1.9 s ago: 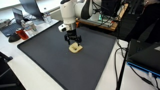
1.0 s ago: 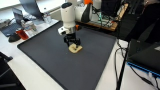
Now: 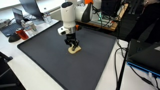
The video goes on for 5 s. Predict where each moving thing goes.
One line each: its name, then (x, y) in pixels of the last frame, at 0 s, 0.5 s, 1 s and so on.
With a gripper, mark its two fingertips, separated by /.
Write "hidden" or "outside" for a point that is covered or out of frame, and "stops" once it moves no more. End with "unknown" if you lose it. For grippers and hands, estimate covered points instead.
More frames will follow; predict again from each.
slice of bread: (74, 49) (76, 49) (77, 49) (77, 49) stops
gripper: (72, 48)/(73, 48) (75, 48)/(75, 48) (75, 48)/(75, 48) (75, 48)/(75, 48) (75, 48)/(76, 49) (72, 47)/(77, 48) (70, 44)/(79, 46) (70, 42)/(79, 45) (71, 41)/(81, 45) (77, 40)/(86, 45) (78, 41)/(88, 46)

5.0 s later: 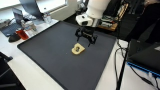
gripper: (78, 41)/(88, 46) (77, 38)/(87, 42) (82, 38)/(92, 38) (78, 35)/(87, 34) (74, 31)/(82, 30) (71, 34)/(77, 32) (70, 40)/(76, 38) (68, 44)/(75, 42) (69, 47)/(76, 43) (72, 53)/(80, 47) (76, 56)/(84, 49)

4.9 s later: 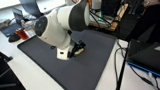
gripper: (75, 55)/(83, 49) (74, 56)/(84, 51) (71, 54)/(82, 53) (72, 52)/(83, 54) (73, 49)/(83, 55) (74, 47)/(84, 54) (78, 42)/(88, 48) (83, 38)/(93, 43) (82, 36)/(93, 38) (82, 33)/(93, 31) (75, 32)/(85, 28)

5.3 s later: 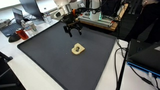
gripper: (72, 36)/(81, 35) (73, 41)/(81, 40) (77, 42)/(86, 43) (77, 41)/(85, 44) (77, 42)/(84, 46) (78, 44)/(85, 49) (76, 45)/(82, 50) (76, 45)/(82, 49) (77, 46)/(81, 49) stops

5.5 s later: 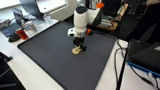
gripper: (79, 49)/(80, 50) (80, 50)/(80, 50) (80, 50)/(80, 50) (79, 50)/(79, 50) (79, 50)/(79, 50) (79, 50)/(79, 50) (78, 49)/(80, 50) (74, 46)/(81, 50) (74, 43)/(82, 48) (75, 42)/(85, 47) (77, 43)/(87, 46)

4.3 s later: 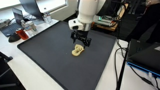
gripper: (75, 43)/(84, 48) (76, 42)/(86, 46) (77, 45)/(87, 47) (77, 49)/(87, 50) (77, 51)/(86, 52) (77, 51)/(87, 53) (81, 45)/(92, 47) (82, 40)/(93, 43) (81, 36)/(93, 38) (80, 34)/(91, 34) (75, 33)/(84, 32)

